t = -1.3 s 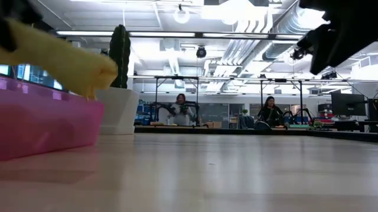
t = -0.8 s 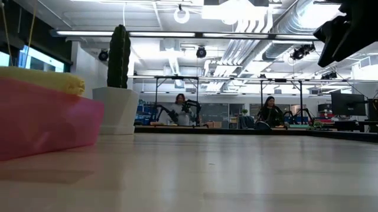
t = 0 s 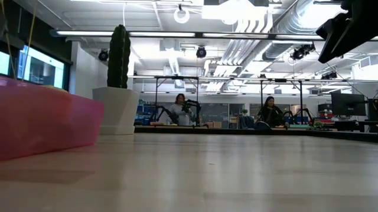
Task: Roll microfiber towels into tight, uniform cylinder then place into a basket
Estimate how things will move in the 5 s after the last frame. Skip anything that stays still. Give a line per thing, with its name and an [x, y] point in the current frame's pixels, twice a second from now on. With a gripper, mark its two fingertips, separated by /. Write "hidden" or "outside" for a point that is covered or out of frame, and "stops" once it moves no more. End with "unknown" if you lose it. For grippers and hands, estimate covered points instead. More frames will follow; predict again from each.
left gripper: outside outside outside [83, 22]/[87, 19] [109, 33]/[113, 31] [135, 36]/[139, 35] [131, 38]/[134, 36] [106, 39]/[108, 36] [100, 39]/[101, 36] stops
right gripper: [321, 62]/[315, 32] [324, 45]/[321, 24] [314, 45]/[312, 42] [309, 57]/[308, 55] [308, 66]/[307, 63] stops

